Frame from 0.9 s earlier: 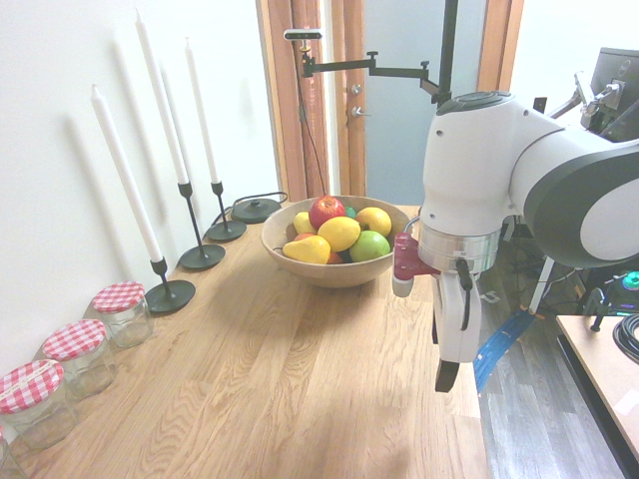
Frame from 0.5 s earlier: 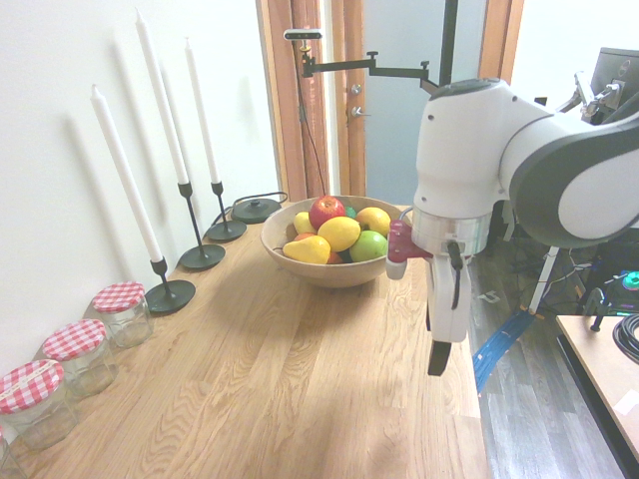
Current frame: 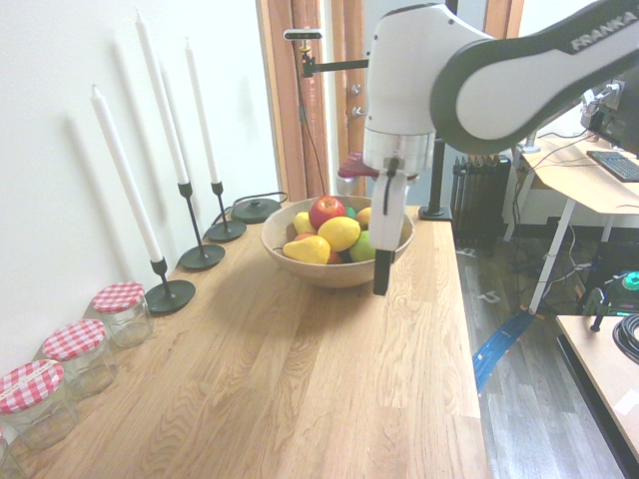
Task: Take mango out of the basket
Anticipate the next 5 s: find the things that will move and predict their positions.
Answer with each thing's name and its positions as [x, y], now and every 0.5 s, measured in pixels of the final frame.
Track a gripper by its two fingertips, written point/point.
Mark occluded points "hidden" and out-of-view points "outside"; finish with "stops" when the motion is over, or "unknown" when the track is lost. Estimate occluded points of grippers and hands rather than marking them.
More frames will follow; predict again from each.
yellow mango: [338, 234] [338, 234] [338, 234] [338, 234] [338, 234] [339, 233] [338, 228] [317, 190] [283, 217] [280, 266] [285, 316]
yellow pear: [309, 250] [309, 250] [309, 250] [309, 250] [309, 250] [313, 252] [318, 255] [329, 258] [332, 258] hidden hidden
gripper: [395, 268]/[390, 298] [353, 215]/[338, 234] [357, 198]/[340, 210] [351, 214]/[334, 227] [347, 222]/[330, 236] [345, 223]/[329, 236] [341, 223]/[330, 232] [321, 177]/[310, 184] [279, 202]/[267, 214] [285, 278]/[275, 297] [293, 316]/[283, 338]

